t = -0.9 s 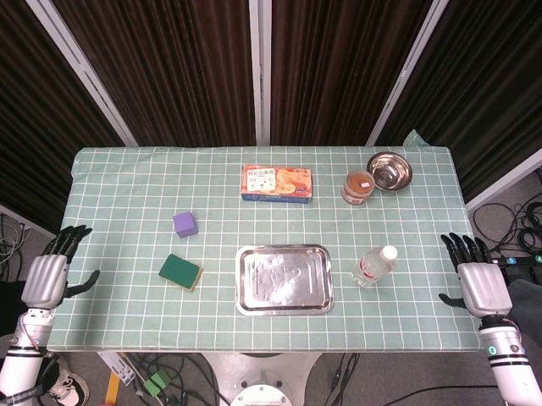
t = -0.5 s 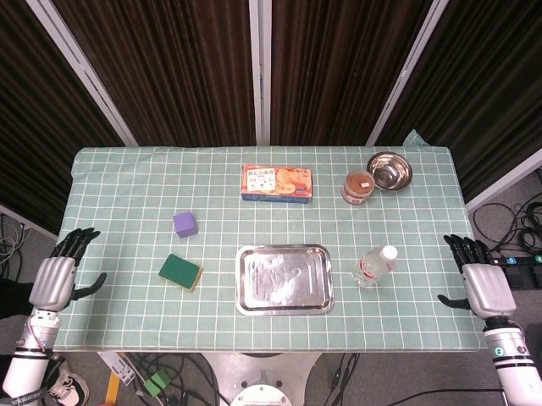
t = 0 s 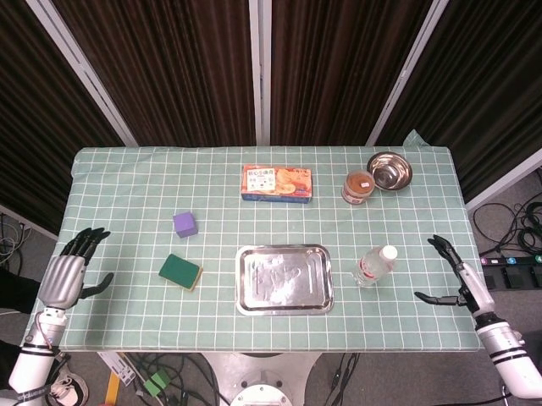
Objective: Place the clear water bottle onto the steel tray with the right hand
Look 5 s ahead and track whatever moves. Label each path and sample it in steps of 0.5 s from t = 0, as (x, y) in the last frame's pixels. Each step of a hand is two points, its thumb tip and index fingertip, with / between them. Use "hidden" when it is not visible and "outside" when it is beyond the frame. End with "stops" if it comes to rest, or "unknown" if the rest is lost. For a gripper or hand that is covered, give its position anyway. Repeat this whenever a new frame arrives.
clear water bottle: (373, 266) (373, 266) (370, 263) (365, 251) (370, 240) (380, 235) (363, 237) (335, 240) (320, 250) (304, 264) (304, 271)
left robot hand: (112, 274)/(110, 233) (105, 270)/(102, 228) (103, 270)/(99, 229) (105, 269)/(101, 228) (105, 268)/(101, 227) (104, 268)/(99, 227) (101, 270)/(97, 228) (99, 270)/(94, 228) (96, 270)/(90, 228) (91, 270)/(84, 229) (93, 272)/(85, 230)
right robot hand: (415, 293)/(428, 239) (372, 295)/(370, 241) (354, 283)/(351, 240) (345, 265)/(346, 241) (348, 251)/(351, 235) (356, 246)/(361, 231) (341, 248)/(344, 233) (315, 252)/(318, 237) (301, 262)/(303, 248) (288, 278)/(288, 262) (301, 289)/(294, 261)

